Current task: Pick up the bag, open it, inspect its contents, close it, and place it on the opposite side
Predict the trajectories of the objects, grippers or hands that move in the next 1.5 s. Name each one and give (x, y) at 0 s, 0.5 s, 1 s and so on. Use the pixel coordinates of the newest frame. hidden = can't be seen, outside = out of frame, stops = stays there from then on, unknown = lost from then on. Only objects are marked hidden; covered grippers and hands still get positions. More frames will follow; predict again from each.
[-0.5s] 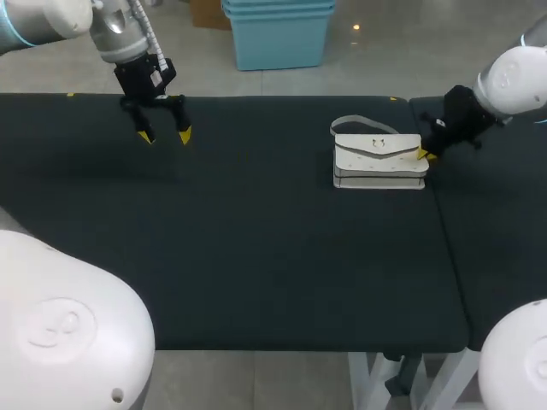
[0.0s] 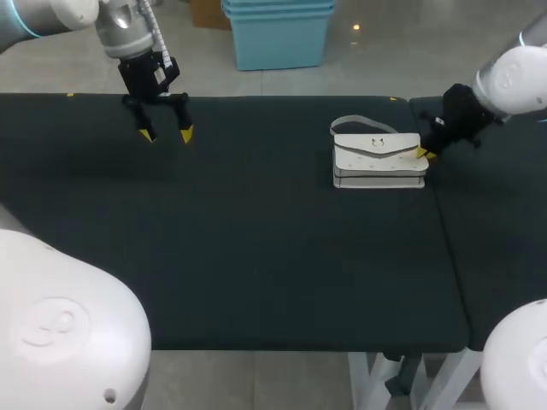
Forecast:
white handbag with strap: (379, 158) (415, 139) (441, 127) (451, 123)
robot's left gripper: (168, 134) (152, 119) (142, 119) (133, 119)
robot's right gripper: (424, 155) (463, 133) (485, 122) (496, 118)

